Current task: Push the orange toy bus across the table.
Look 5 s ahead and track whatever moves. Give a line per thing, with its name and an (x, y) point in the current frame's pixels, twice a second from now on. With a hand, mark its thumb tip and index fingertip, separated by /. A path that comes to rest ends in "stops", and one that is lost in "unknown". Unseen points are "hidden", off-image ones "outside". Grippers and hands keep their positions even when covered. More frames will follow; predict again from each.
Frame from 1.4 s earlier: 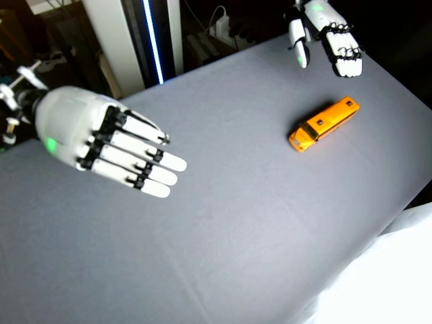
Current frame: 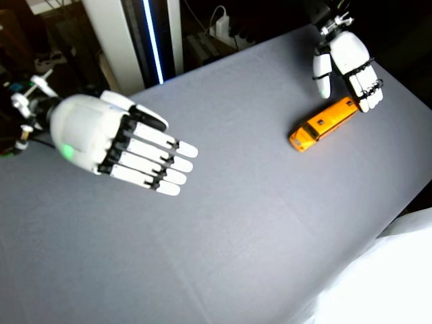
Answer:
orange toy bus: (324, 124) (326, 123) (327, 122) (325, 123) (322, 125) (319, 127) (295, 144) (265, 164) (237, 183) (211, 201) (196, 211)
left robot hand: (165, 127)/(196, 153) (166, 127)/(195, 152) (166, 127)/(194, 152) (166, 127)/(194, 152) (167, 127)/(194, 152) (167, 127)/(194, 152) (167, 127)/(194, 152) (166, 127)/(194, 151) (153, 119)/(193, 128) (142, 111)/(193, 107) (142, 107)/(194, 99)
right robot hand: (325, 96)/(365, 110) (325, 95)/(367, 108) (329, 91)/(374, 101) (329, 91)/(373, 101) (324, 95)/(364, 107) (319, 98)/(356, 112) (308, 96)/(347, 113) (297, 94)/(339, 112) (300, 59)/(369, 71) (304, 34)/(388, 43) (303, 35)/(381, 45)

